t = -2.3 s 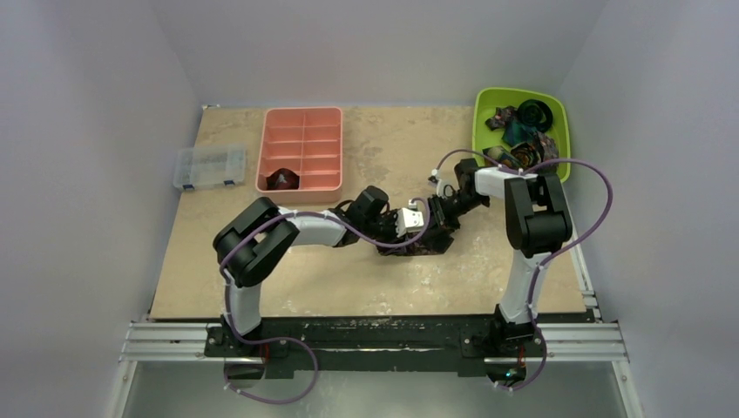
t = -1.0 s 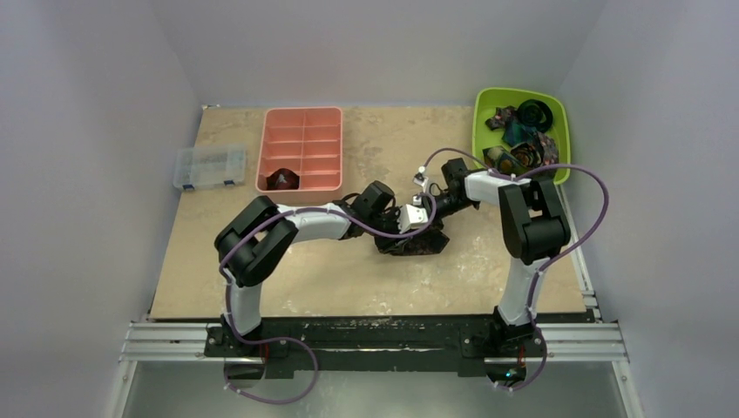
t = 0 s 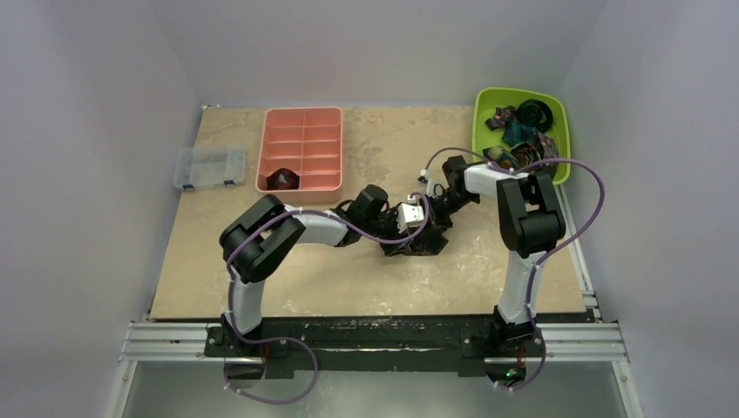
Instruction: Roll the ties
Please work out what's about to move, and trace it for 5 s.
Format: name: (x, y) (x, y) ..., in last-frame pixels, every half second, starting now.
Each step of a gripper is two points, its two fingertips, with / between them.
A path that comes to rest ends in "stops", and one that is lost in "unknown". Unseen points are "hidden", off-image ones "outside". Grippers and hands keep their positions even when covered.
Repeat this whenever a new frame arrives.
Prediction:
robot's right gripper: (417, 243)/(417, 243) (417, 240)/(421, 241) (411, 235)/(417, 236) (417, 242)/(417, 242) (419, 241)/(420, 242) (429, 234)/(430, 235) (428, 247)/(428, 247) (427, 246)/(427, 246) (420, 238)/(423, 238) (408, 233)/(416, 236) (412, 242)/(412, 242)

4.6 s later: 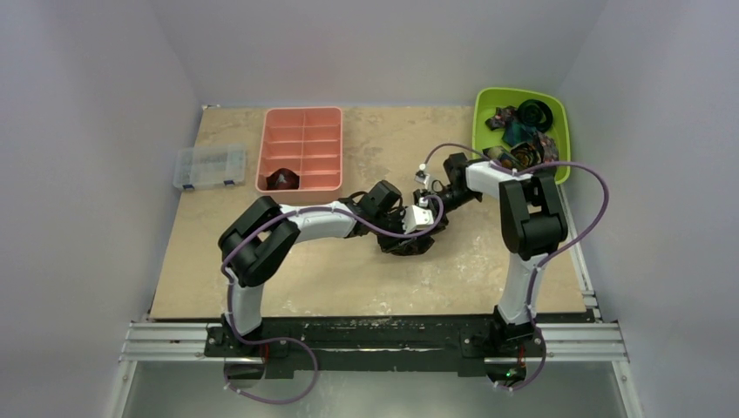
dark patterned tie: (408, 242) (409, 242) (409, 242) (411, 241) (411, 242) (412, 241) (412, 240) (410, 238) (408, 229) (395, 197) (353, 161)
robot's left gripper: (400, 239)/(402, 249) (403, 238)/(406, 252) (408, 237)/(410, 251) (411, 238)/(413, 250) (410, 236)/(412, 248) (411, 237)/(413, 248) (411, 237)/(413, 248) (410, 234)/(413, 249) (398, 208)/(409, 236) (327, 168)/(350, 184) (258, 170)/(287, 170)
robot's right gripper: (408, 236)/(413, 239) (412, 242)/(412, 242) (417, 243)/(417, 243) (419, 244)/(419, 244) (426, 234)/(438, 236) (418, 238)/(428, 243) (415, 238)/(422, 243) (417, 238)/(417, 238) (417, 231)/(417, 231) (407, 209)/(407, 209) (364, 147)/(364, 147)

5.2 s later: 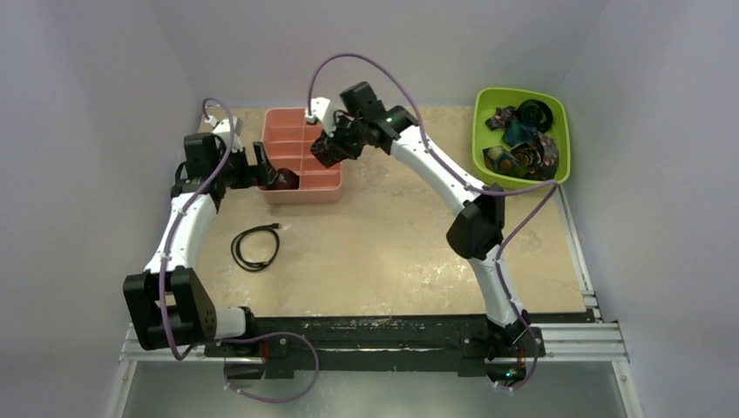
dark patterned tie: (327, 151) (323, 174) (327, 183) (333, 190) (338, 196) (345, 200) stops
pink compartment tray: (301, 154) (301, 154) (305, 157) (310, 162) (316, 167) (323, 172) stops
rolled maroon tie: (283, 180) (283, 180) (286, 183) (292, 188) (297, 194) (302, 200) stops
robot's left gripper: (247, 175)/(276, 172) (221, 186)/(251, 176) (215, 187)/(242, 174) (220, 190)/(245, 176) (225, 188)/(249, 175) (227, 188)/(250, 175) (228, 189)/(251, 176) (229, 190)/(252, 177) (231, 189)/(255, 178) (274, 193)/(292, 202) (300, 232)/(307, 239)
robot's right gripper: (337, 151)/(337, 151) (329, 170)/(329, 170) (330, 179)/(330, 179) (331, 184)/(331, 184) (353, 202)/(353, 202) (352, 205)/(351, 203) (349, 206)/(346, 195) (345, 205)/(342, 194) (337, 191)/(336, 179) (368, 170)/(373, 163) (378, 197)/(381, 193)

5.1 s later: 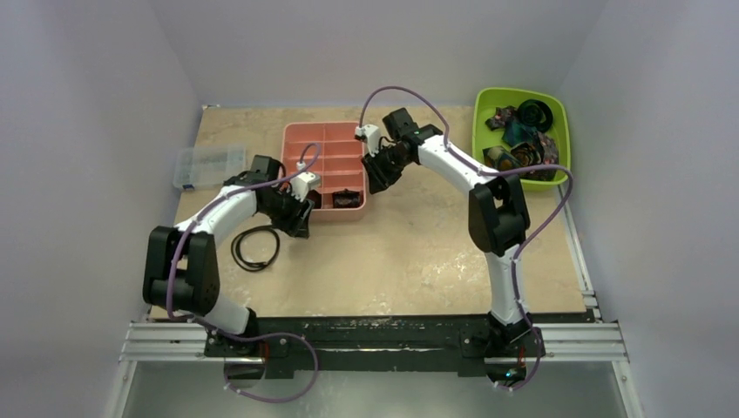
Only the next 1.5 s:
dark patterned tie: (348, 200) (338, 180) stops
pink compartment tray: (323, 171) (327, 151) stops
rolled maroon tie: (305, 200) (299, 173) stops
robot's left gripper: (300, 229)/(308, 236) (300, 190)/(317, 198) (258, 149)/(287, 156) (249, 190)/(278, 191)
robot's right gripper: (371, 191)/(374, 188) (364, 166)/(368, 163) (413, 136)/(432, 126) (446, 189)/(473, 183)

